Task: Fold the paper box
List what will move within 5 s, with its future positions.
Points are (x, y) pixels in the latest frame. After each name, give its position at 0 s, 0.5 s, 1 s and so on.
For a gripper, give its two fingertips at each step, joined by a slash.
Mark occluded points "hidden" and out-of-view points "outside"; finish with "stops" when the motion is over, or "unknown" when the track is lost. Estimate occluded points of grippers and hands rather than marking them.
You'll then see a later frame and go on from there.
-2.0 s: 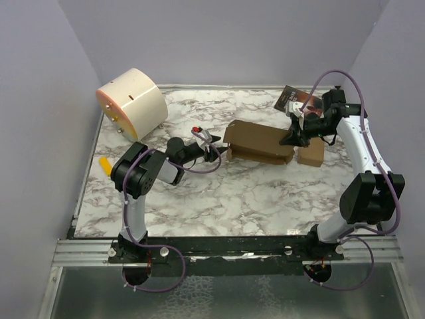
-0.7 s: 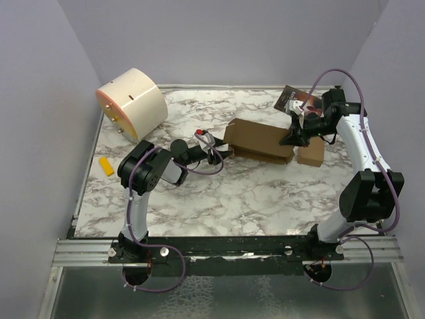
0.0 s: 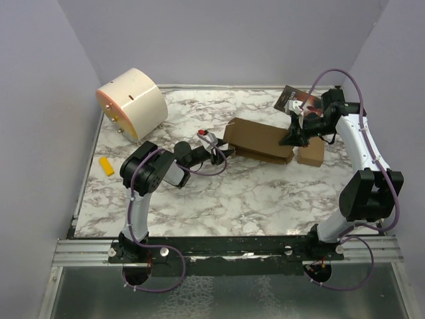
brown cardboard box with lid: (259, 141) (258, 138) (259, 132) (259, 127) (258, 122) (254, 119) (251, 136) (250, 147) (249, 144) (248, 147) (247, 149)
robot's left gripper: (228, 141)/(233, 150) (229, 142)/(233, 147) (229, 141)/(234, 147) (231, 132)/(236, 138) (227, 129)/(234, 137) (204, 125)/(214, 135) (178, 131)/(194, 140) (187, 150)/(199, 157) (194, 154)/(205, 163) (198, 150)/(207, 159) (193, 148)/(201, 155)
robot's right gripper: (279, 143)/(279, 142) (279, 145)/(279, 144) (278, 144)/(278, 143) (277, 132)/(278, 131) (276, 127)/(277, 126) (277, 117)/(278, 117) (279, 129)/(279, 128) (274, 142)/(274, 141) (274, 147)/(274, 146) (274, 144)/(274, 143) (270, 144)/(270, 143)

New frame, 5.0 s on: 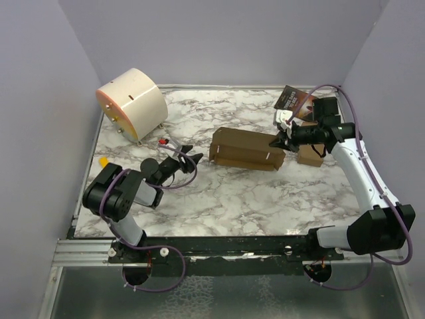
robot's left gripper: (193, 146)/(202, 153) (200, 145)/(208, 153) (207, 144)/(214, 153) (210, 144)/(217, 154) (213, 143)/(221, 153) (215, 142)/(222, 151) (216, 142)/(220, 146) (216, 137)/(224, 145) (218, 137)/(225, 143) (221, 139)/(222, 139) (218, 141)/(218, 142)
robot's right gripper: (270, 144)/(270, 143) (268, 144)/(269, 143) (269, 144)/(269, 143) (268, 144)/(268, 143) (267, 144)/(267, 143) (267, 145)/(267, 143) (266, 145)/(266, 143) (266, 144)/(266, 143) (265, 145)/(265, 144) (263, 147)/(263, 146) (261, 137)/(262, 135)

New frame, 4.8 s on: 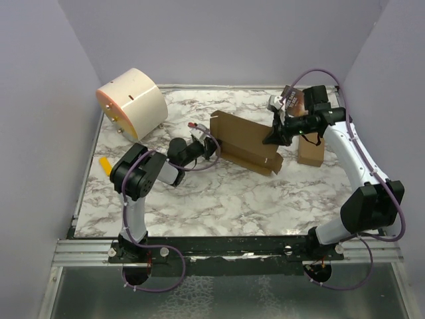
brown cardboard box with lid: (246, 142) (240, 147) (237, 153) (236, 159) (235, 164) (234, 164) (234, 160) (233, 162) (232, 162) (230, 160) (230, 159)
robot's left gripper: (220, 140)/(220, 141) (213, 152)/(214, 152) (208, 161)/(209, 162) (207, 163)/(209, 163) (203, 165)/(208, 166) (200, 170)/(205, 171) (201, 173)/(202, 173) (199, 164)/(206, 166) (202, 166)/(203, 166) (195, 164)/(201, 165) (179, 150)/(200, 152)
robot's right gripper: (262, 142)/(262, 141) (258, 145)/(259, 140) (253, 158)/(256, 151) (255, 157)/(259, 152) (254, 157)/(258, 153) (254, 158)/(258, 153) (254, 158)/(258, 154) (254, 158)/(258, 154) (254, 158)/(258, 154) (254, 160)/(259, 153) (264, 152)/(272, 141)

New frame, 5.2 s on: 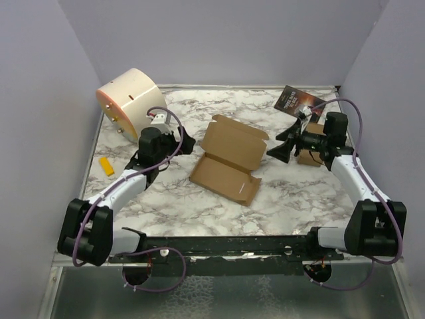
brown cardboard box with lid: (230, 159) (230, 159) (230, 159) (230, 159) (233, 158) (230, 163) (228, 160) (227, 159) (229, 157) (234, 158) (240, 159)
robot's left gripper: (176, 140)/(195, 140) (193, 131)/(207, 133) (207, 127)/(213, 130) (212, 130)/(212, 130) (204, 138)/(204, 138) (197, 148)/(197, 148) (196, 147)/(196, 147) (196, 146)/(196, 146) (197, 147)/(197, 147) (204, 150)/(204, 150) (210, 150)/(211, 150)
robot's right gripper: (267, 152)/(276, 138) (270, 159)/(274, 142) (270, 162)/(272, 145) (270, 163)/(272, 146) (270, 160)/(272, 145) (268, 159)/(275, 152) (262, 167)/(266, 165) (259, 169)/(260, 168) (261, 162)/(261, 162) (262, 160)/(263, 159) (265, 155)/(265, 154)

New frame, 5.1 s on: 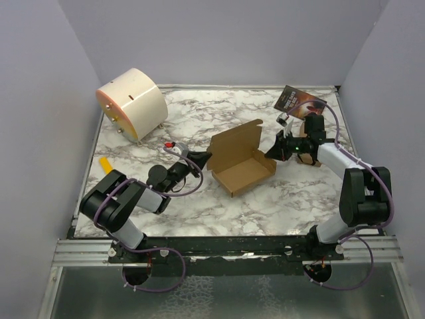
robot's right gripper: (265, 155)/(265, 155) (264, 161)/(264, 160) (263, 164)/(265, 162) (264, 165)/(266, 163) (264, 165)/(265, 164) (265, 165)/(266, 165) (265, 166)/(266, 165) (266, 164)/(267, 163) (265, 164)/(266, 163) stops

